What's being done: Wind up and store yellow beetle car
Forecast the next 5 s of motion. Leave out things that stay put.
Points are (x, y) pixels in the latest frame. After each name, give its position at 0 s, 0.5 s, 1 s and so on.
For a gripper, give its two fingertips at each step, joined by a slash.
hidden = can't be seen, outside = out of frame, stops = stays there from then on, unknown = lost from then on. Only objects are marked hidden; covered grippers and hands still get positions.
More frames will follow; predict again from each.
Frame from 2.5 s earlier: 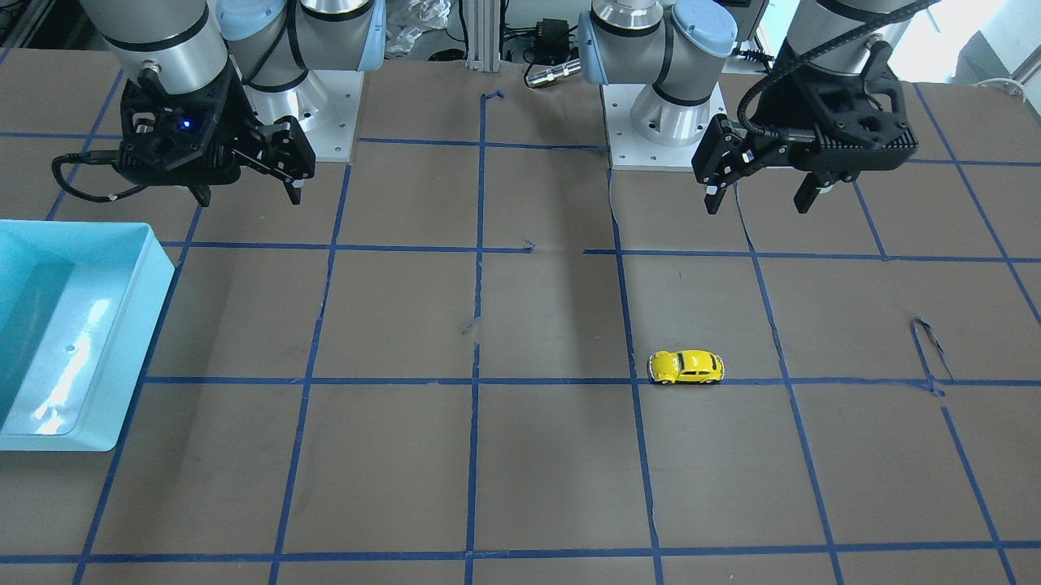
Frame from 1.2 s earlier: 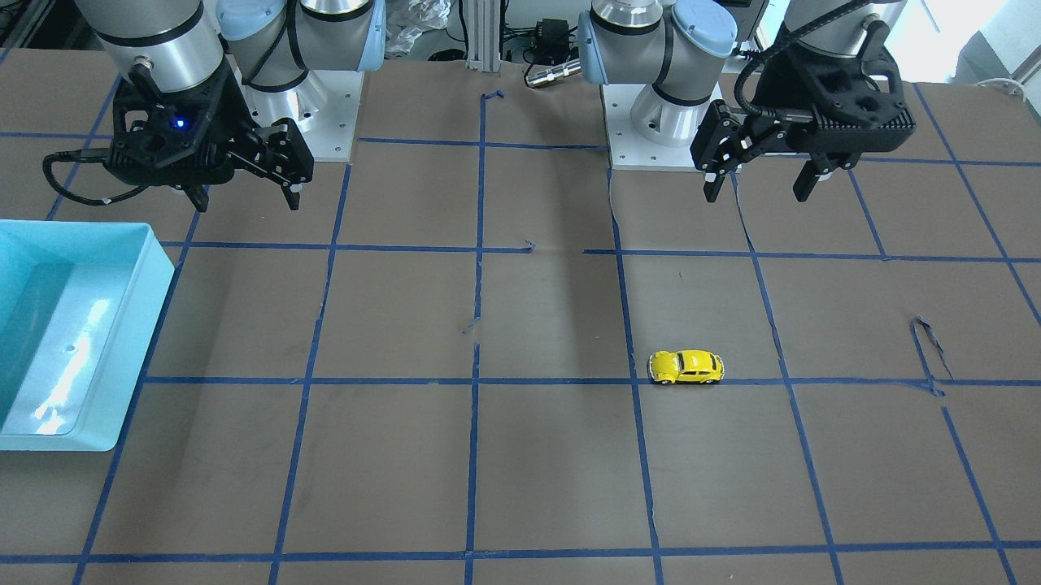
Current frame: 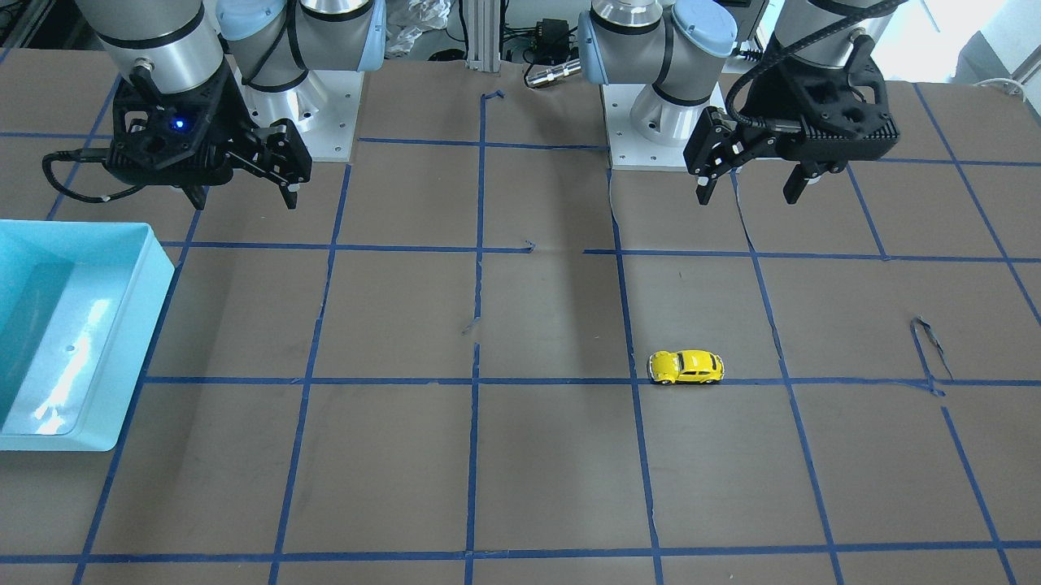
robot's left gripper: (783, 199)/(704, 200) (783, 203)/(703, 203) (723, 252)/(655, 227) (715, 303)/(665, 262) (709, 339)/(681, 289) (700, 373)/(687, 325) (724, 389)/(713, 346) (705, 382)/(696, 347) stops

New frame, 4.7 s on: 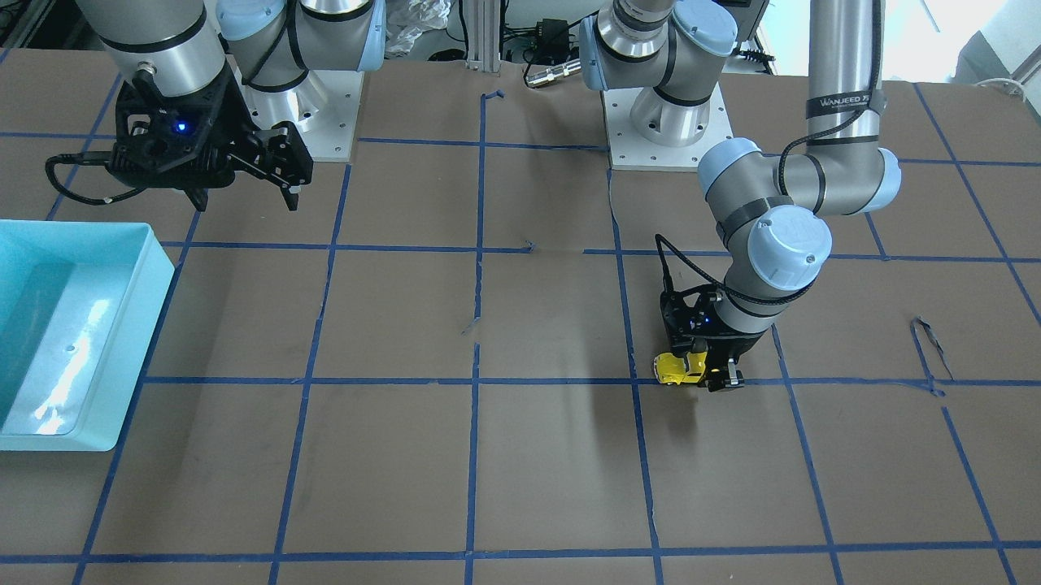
yellow beetle toy car: (690, 369) (690, 369) (689, 368) (690, 367) (697, 366) (705, 365) (717, 364) (734, 364) (751, 364) (761, 364) (761, 364)
robot's left gripper: (703, 384)/(694, 351) (703, 381)/(695, 346) (697, 375)/(689, 341) (693, 376)/(687, 344) (694, 375)/(689, 349) (700, 375)/(695, 350) (721, 376)/(715, 351) (743, 376)/(736, 351) (762, 376)/(755, 351) (767, 376)/(759, 350) (777, 388)/(761, 336)

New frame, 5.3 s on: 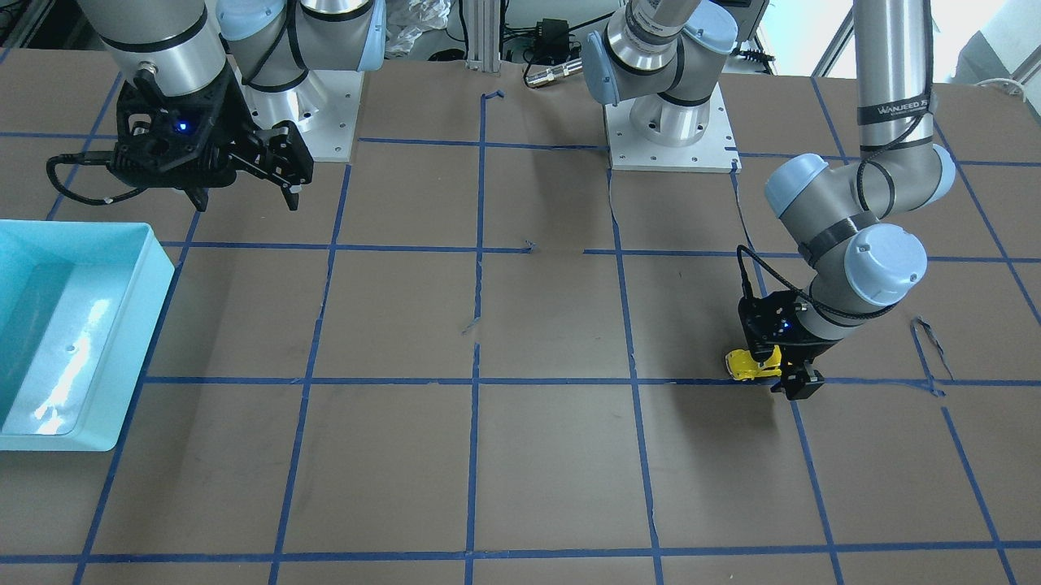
yellow beetle toy car: (761, 364) (761, 364) (760, 364) (776, 362) (791, 359) (805, 356) (820, 353) (837, 346) (737, 344) (529, 347) (340, 346)
robot's left gripper: (775, 387)/(759, 335) (771, 387)/(756, 337) (765, 375)/(759, 350) (784, 372)/(777, 348) (795, 370)/(788, 345) (807, 367)/(800, 343) (825, 366)/(818, 341) (846, 359)/(839, 335) (858, 365)/(844, 322) stops

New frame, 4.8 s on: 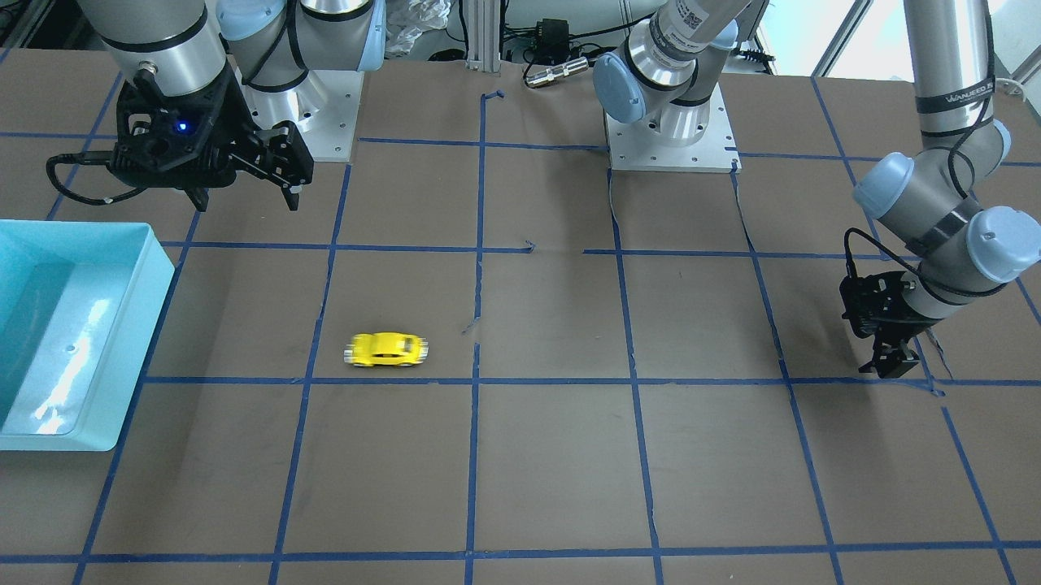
yellow beetle toy car: (385, 349) (237, 338) (221, 336) (221, 336) (221, 336) (221, 336) (221, 337) (220, 339) (220, 341) (196, 343) (161, 345)
robot's left gripper: (862, 368)/(846, 319) (862, 368)/(845, 319) (862, 369)/(845, 320) (860, 374)/(837, 324) (843, 367)/(807, 311) (759, 319)/(698, 274) (740, 265)/(664, 246) (768, 218)/(690, 214) (794, 202)/(717, 204) stops
robot's right gripper: (291, 203)/(208, 203) (291, 202)/(207, 202) (290, 210)/(207, 212) (258, 220)/(178, 248) (207, 259)/(149, 311) (200, 290)/(168, 345) (203, 307)/(187, 360) (218, 311)/(208, 363) (223, 322)/(218, 362) (214, 334)/(208, 361) (165, 332)/(153, 363)

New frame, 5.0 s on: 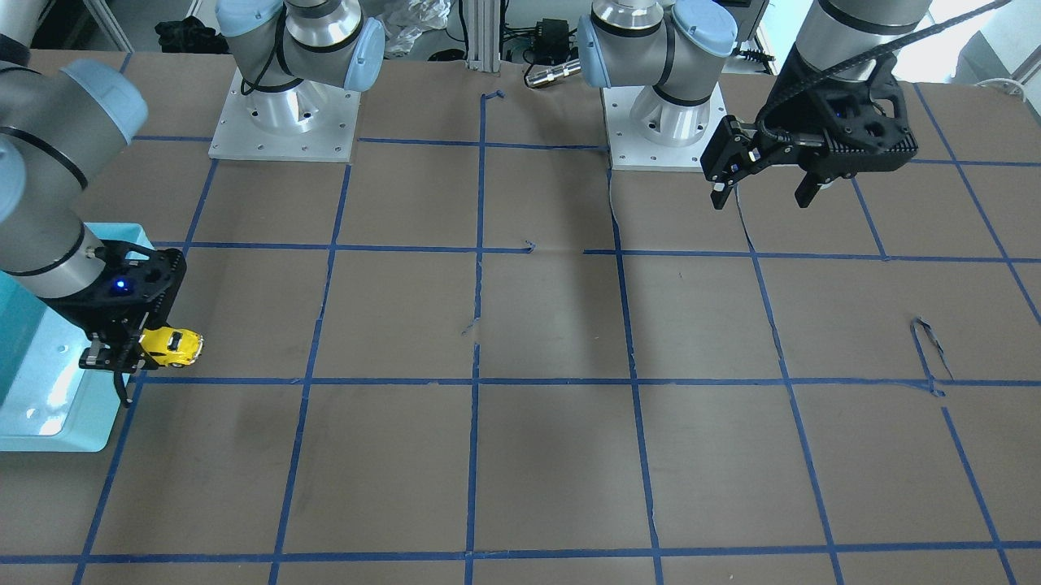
yellow beetle toy car: (163, 346) (103, 334) (43, 327) (31, 325) (64, 328) (65, 336) stops
robot's right gripper: (167, 333)/(155, 364) (94, 305)/(75, 340) (15, 295)/outside (30, 317)/(16, 348) (65, 311)/(54, 339) (59, 301)/(37, 347) (34, 281)/outside (98, 257)/(11, 279) (188, 251)/(104, 243) (237, 238)/(158, 225) (246, 235)/(167, 222)

